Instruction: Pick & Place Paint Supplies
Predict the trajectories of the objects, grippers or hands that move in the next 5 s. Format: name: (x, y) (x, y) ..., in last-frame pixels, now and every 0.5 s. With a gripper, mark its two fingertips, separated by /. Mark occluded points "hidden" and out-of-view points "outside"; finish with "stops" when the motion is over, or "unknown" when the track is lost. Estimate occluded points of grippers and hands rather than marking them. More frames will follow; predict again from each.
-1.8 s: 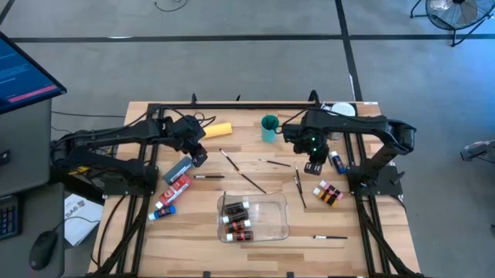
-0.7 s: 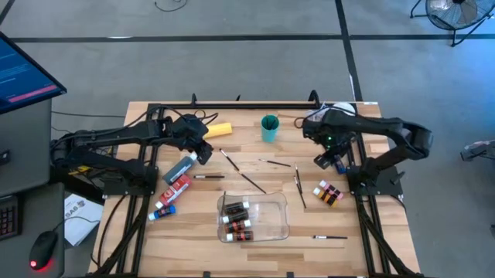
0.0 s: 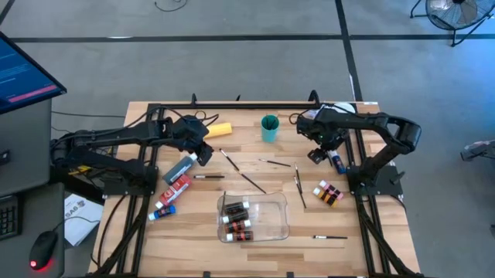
dark blue paint bottle with white cap: (337, 162) (337, 162) (337, 162) (336, 162) (332, 161) (319, 155) (302, 151) (280, 148) (274, 151) (269, 153) (266, 152)
thin black paintbrush: (329, 156) (329, 156) (322, 156) (315, 155) (304, 156) (290, 156) (286, 153) stops
robot's left gripper: (213, 150)/(213, 150) (213, 149)/(213, 149) (213, 149)/(213, 149) (213, 149)/(213, 149) (213, 149)/(213, 149) (214, 149)/(214, 149) (225, 149)/(226, 149) (234, 151)/(234, 151) (244, 161)/(244, 161) (266, 155)/(265, 160) (266, 155)/(265, 160)
robot's right gripper: (326, 157)/(335, 149) (330, 161)/(339, 153) (326, 159)/(335, 152) (329, 159)/(334, 155) (330, 158)/(334, 155) (312, 148)/(316, 145) (296, 144)/(300, 141) (276, 141)/(279, 138) (268, 141)/(269, 138) (266, 145)/(267, 141) (265, 140)/(266, 137)

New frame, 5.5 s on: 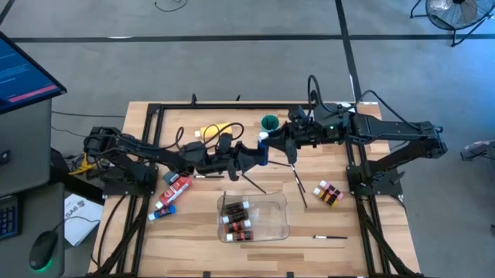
dark blue paint bottle with white cap: (263, 149) (263, 150) (261, 148) (257, 145) (253, 142) (251, 136) (250, 135) (251, 137) stops
robot's left gripper: (265, 152)/(265, 155) (265, 153)/(265, 155) (264, 153)/(263, 154) (262, 151)/(261, 152) (255, 143)/(255, 143) (254, 139)/(253, 140) (254, 142)/(254, 143) (255, 144)/(255, 144) stops
robot's right gripper: (262, 141)/(263, 137) (262, 141)/(263, 137) (265, 143)/(267, 134) (277, 155)/(278, 144) (289, 197)/(287, 182) (304, 174)/(303, 159) (291, 145)/(289, 135) (267, 142)/(267, 132) (252, 145)/(253, 135) (250, 142)/(252, 133) (251, 141)/(252, 136)

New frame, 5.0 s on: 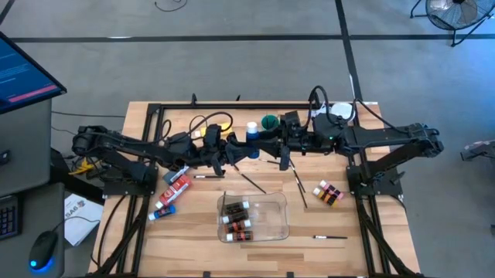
dark blue paint bottle with white cap: (252, 141) (258, 152) (264, 163) (265, 168) (263, 175) (259, 177) (259, 177) (258, 176) (256, 178) (248, 189) (248, 202)
robot's left gripper: (256, 147)/(255, 148) (256, 155)/(255, 158) (230, 162)/(230, 166) (240, 161)/(240, 166) (249, 162)/(248, 167) (253, 167)/(252, 171) (257, 169)/(256, 173) (256, 172)/(256, 174) (255, 173)/(255, 174) (244, 184)/(243, 186) (251, 202)/(250, 204)
robot's right gripper: (251, 141)/(252, 136) (252, 151)/(253, 146) (261, 163)/(262, 158) (263, 167)/(264, 162) (261, 177)/(262, 171) (257, 179)/(258, 173) (256, 176)/(257, 171) (256, 177)/(257, 171) (256, 179)/(258, 171) (270, 192)/(272, 178) (287, 188)/(291, 172)

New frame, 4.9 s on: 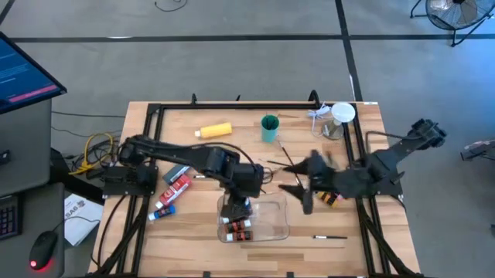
dark blue paint bottle with white cap: (243, 202) (267, 205) (261, 200) (259, 200) (254, 203) (253, 204) (253, 204) (253, 204) (253, 204) (252, 208) (251, 211)
robot's left gripper: (247, 201)/(246, 203) (269, 203)/(268, 205) (261, 199)/(261, 201) (262, 199)/(262, 201) (257, 202)/(257, 204) (255, 200)/(255, 202) (254, 200)/(254, 202) (254, 200)/(254, 202) (253, 204)/(253, 206) (251, 215)/(251, 217) (252, 221)/(251, 224)
robot's right gripper: (280, 187)/(283, 172) (308, 196)/(311, 180) (313, 198)/(315, 181) stops

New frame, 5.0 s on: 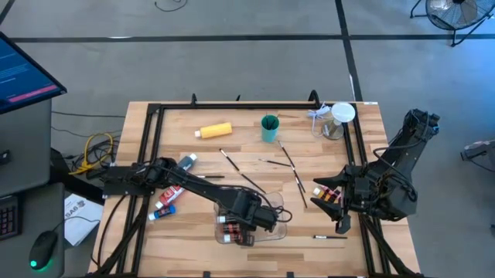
robot's left gripper: (252, 221)/(251, 224) (254, 229)/(254, 232) (252, 229)/(252, 232) (251, 229)/(250, 231) (257, 208)/(257, 210) (254, 203)/(254, 206) (250, 202)/(250, 205) (251, 200)/(251, 202) (247, 203)/(247, 205) (248, 201)/(248, 203) (248, 199)/(248, 203)

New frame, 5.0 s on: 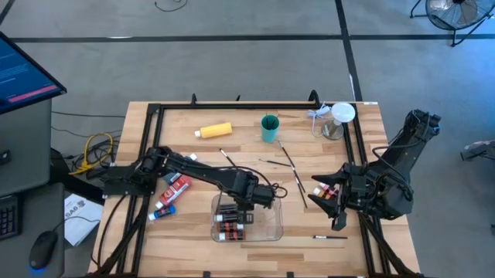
robot's left gripper: (248, 199)/(248, 203) (248, 199)/(248, 204) (248, 197)/(249, 208) (248, 192)/(249, 208) (248, 191)/(249, 208) (248, 171)/(252, 187) (222, 151)/(233, 159) (211, 170)/(218, 182) (203, 172)/(213, 181) (204, 172)/(212, 181) (199, 180)/(200, 180)
robot's right gripper: (309, 195)/(312, 178) (309, 195)/(312, 178) (309, 195)/(312, 178) (309, 195)/(312, 178) (308, 193)/(312, 176) (308, 193)/(312, 176) (304, 183)/(307, 167) (288, 169)/(290, 157) (284, 150)/(287, 141) (280, 145)/(282, 137) (279, 146)/(282, 138)

